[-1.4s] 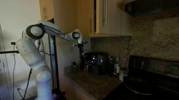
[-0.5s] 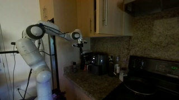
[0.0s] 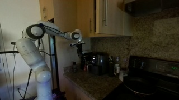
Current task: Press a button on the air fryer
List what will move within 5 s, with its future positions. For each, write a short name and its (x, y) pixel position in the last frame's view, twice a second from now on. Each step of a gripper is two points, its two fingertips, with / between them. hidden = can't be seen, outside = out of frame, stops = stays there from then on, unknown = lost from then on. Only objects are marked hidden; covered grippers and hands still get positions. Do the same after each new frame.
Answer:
gripper: (79, 56)/(81, 54) (79, 53)/(81, 51) (75, 41)/(78, 38) (75, 55)/(79, 52) (76, 57)/(80, 55) (80, 66)/(84, 63) (82, 67)/(87, 64) (85, 65)/(91, 62) (85, 64)/(90, 62) (84, 61)/(90, 61) (84, 58)/(89, 59)

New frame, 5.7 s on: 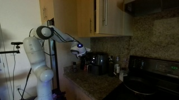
gripper: (83, 58)/(88, 60) (83, 61)/(88, 63) (86, 61)/(91, 62) (88, 57)/(92, 59) (87, 60)/(91, 62) (86, 63)/(90, 66) (87, 59)/(91, 62) (88, 58)/(92, 60) (87, 60)/(91, 63) stops

